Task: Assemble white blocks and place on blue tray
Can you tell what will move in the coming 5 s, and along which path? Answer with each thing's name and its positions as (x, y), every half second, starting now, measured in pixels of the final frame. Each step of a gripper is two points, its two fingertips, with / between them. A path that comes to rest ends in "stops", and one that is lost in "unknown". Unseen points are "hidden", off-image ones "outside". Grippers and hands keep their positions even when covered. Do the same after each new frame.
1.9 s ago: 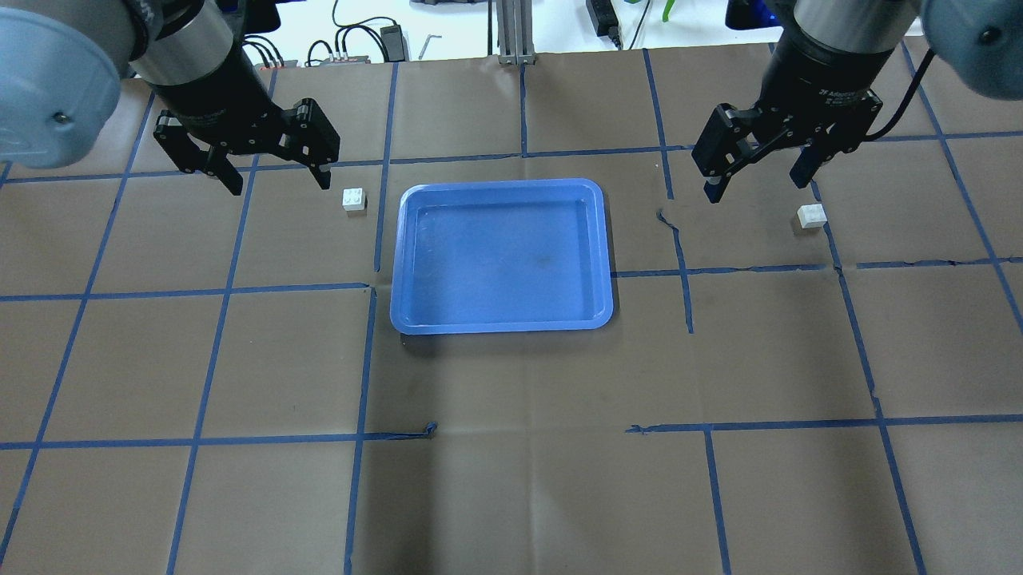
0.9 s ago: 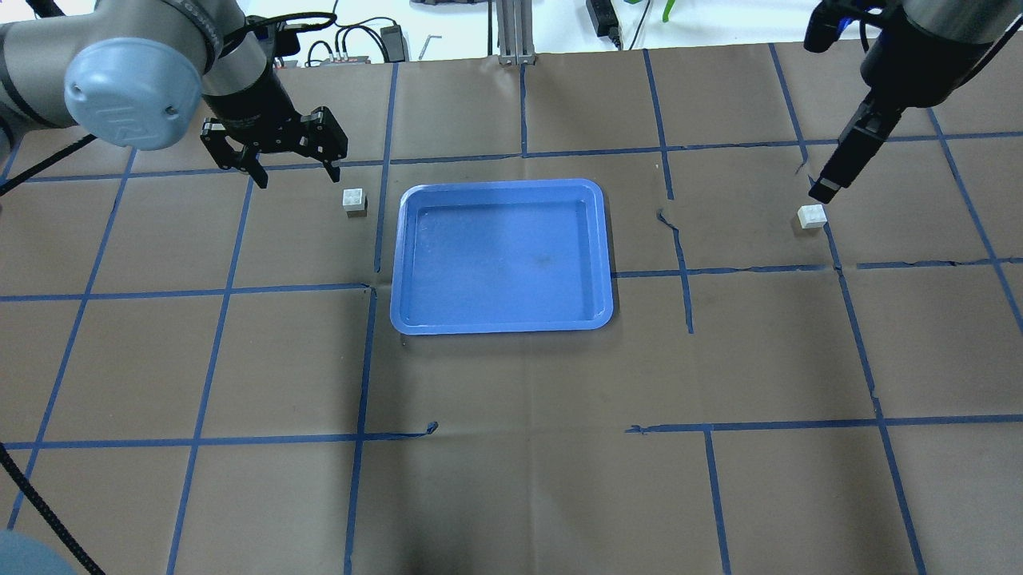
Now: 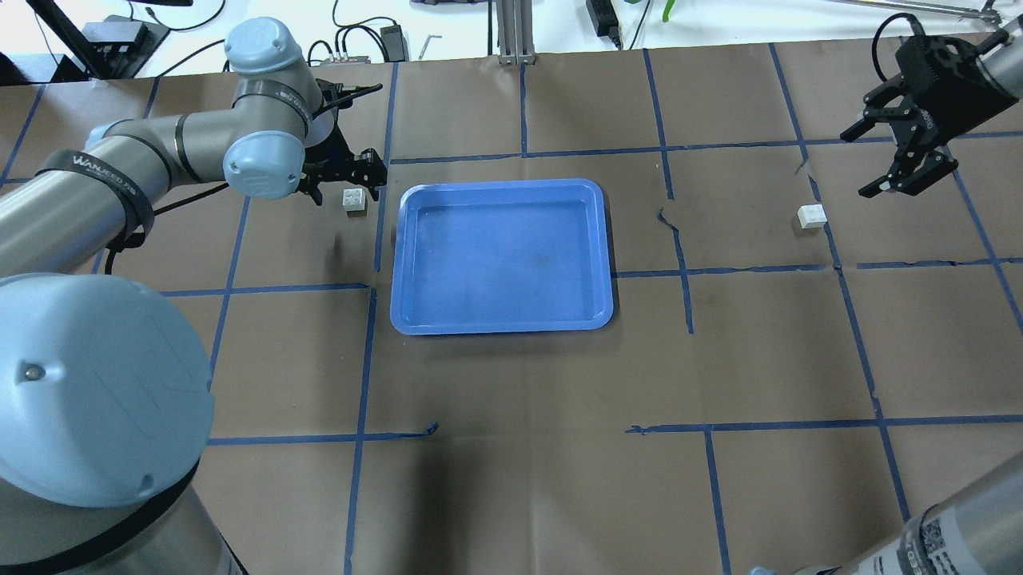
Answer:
small white block: (353, 200) (351, 197) (349, 194) (347, 192) hidden hidden (482, 250) (487, 260) stops
small white block: (812, 216) (812, 216) (812, 216) (812, 216) (812, 216) (813, 213) (816, 202) (810, 204) (787, 208) (737, 206) (687, 203)
robot's left gripper: (322, 199)/(374, 194) (330, 202)/(378, 199) (345, 203)/(367, 201) (333, 191)/(353, 192) (389, 195)/(405, 206) (455, 218)/(463, 236) (474, 240)/(475, 259) (481, 251)/(481, 270) (486, 244)/(488, 275) (471, 204)/(475, 257) (411, 178)/(422, 240)
robot's right gripper: (861, 192)/(845, 140) (845, 211)/(832, 162) (837, 228)/(823, 180) (830, 239)/(816, 192) (820, 234)/(811, 204) (818, 224)/(813, 206) (824, 208)/(818, 188) (814, 218)/(808, 197) (809, 222)/(803, 202) (786, 224)/(780, 204) (692, 214)/(687, 195)

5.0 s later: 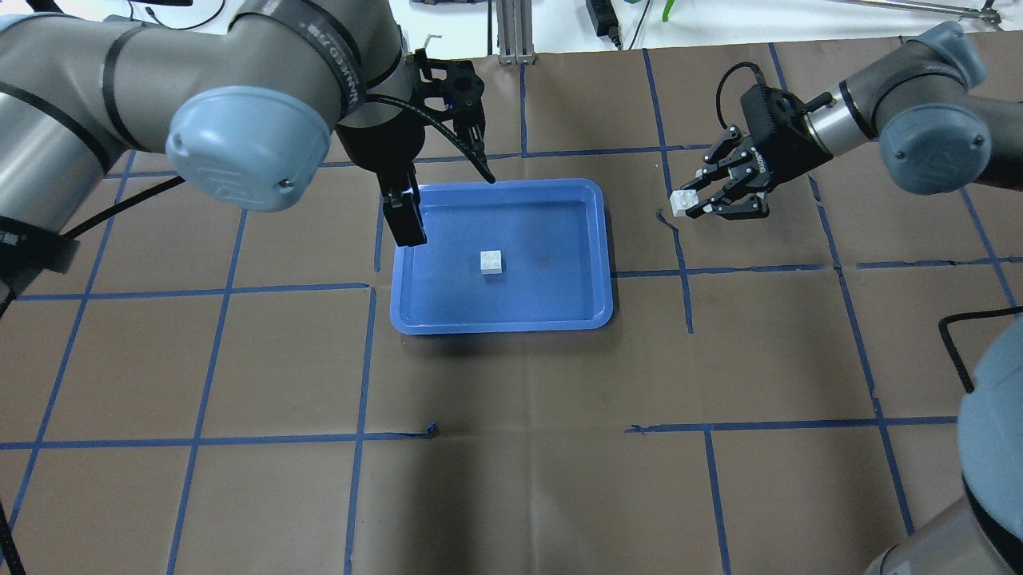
small white block: (684, 203) (581, 197) (545, 224) (518, 249) (511, 260) stops
robot's left gripper: (407, 177)/(420, 239) (347, 175)/(407, 218) (290, 178)/(373, 184) (246, 166)/(331, 164) (234, 163)/(321, 158) (227, 159)/(314, 154) (220, 168)/(309, 164) stops
robot's right gripper: (686, 214)/(682, 194) (583, 209)/(584, 189) (526, 236)/(528, 217) (519, 261)/(521, 242) (513, 273)/(514, 255) (512, 273)/(513, 255) (512, 272)/(513, 254) (512, 275)/(513, 252) (511, 276)/(514, 245) (517, 267)/(525, 220) (549, 254)/(571, 212)

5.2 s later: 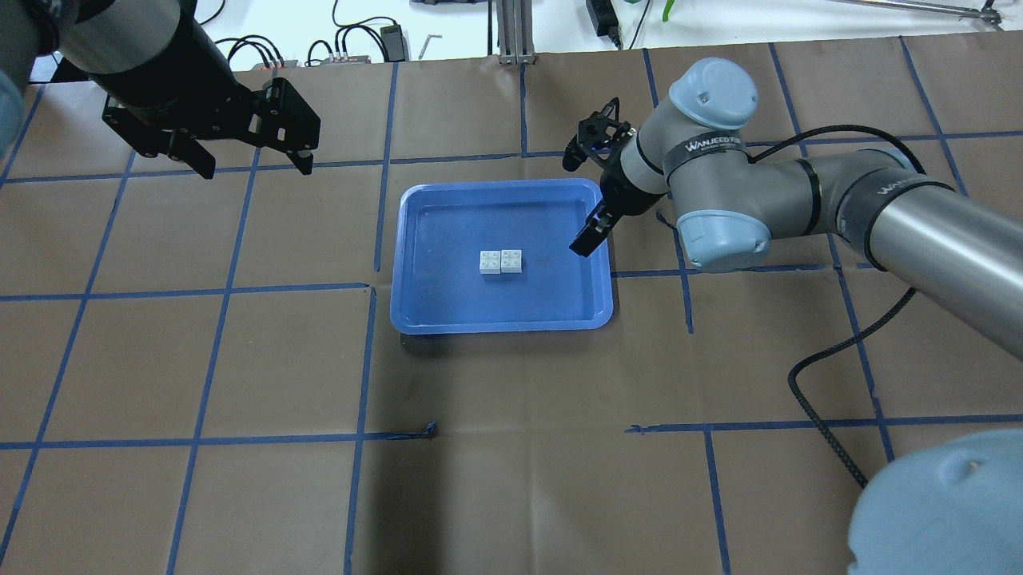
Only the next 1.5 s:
robot's right gripper: (576, 250)/(603, 210) (643, 240)/(694, 216) (696, 217)/(772, 211) (714, 184)/(802, 183)

